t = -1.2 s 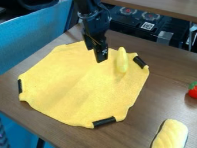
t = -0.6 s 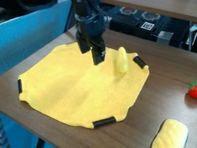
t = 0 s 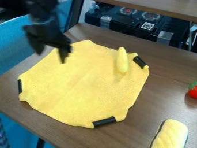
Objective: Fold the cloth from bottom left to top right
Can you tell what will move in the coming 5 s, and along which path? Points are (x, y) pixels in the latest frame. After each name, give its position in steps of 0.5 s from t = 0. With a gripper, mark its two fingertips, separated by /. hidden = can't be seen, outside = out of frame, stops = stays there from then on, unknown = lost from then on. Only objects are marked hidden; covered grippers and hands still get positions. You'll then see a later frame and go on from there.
yellow cloth with black tape: (83, 83) (83, 83) (83, 83) (83, 83) (83, 83) (82, 83) (82, 83) (82, 83) (83, 82) (84, 82) (93, 81)
black robot gripper: (39, 55)/(63, 63) (11, 78)/(35, 78) (5, 87)/(28, 86) (6, 91)/(26, 91) (11, 92)/(23, 93) (31, 77)/(36, 77) (29, 70)/(38, 70) (12, 84)/(32, 82) (14, 88)/(31, 88) (26, 85)/(34, 86) (50, 69)/(55, 70)

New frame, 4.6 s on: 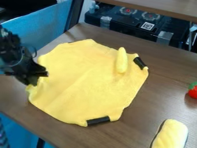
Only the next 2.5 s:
yellow cloth with black tape: (85, 82) (95, 81) (102, 79) (110, 74) (115, 71) (116, 72)
black robot gripper: (29, 85)/(34, 86) (55, 65)/(60, 66) (87, 61)/(93, 60) (112, 57)/(118, 57) (128, 57)/(137, 55) (130, 60)/(148, 57)

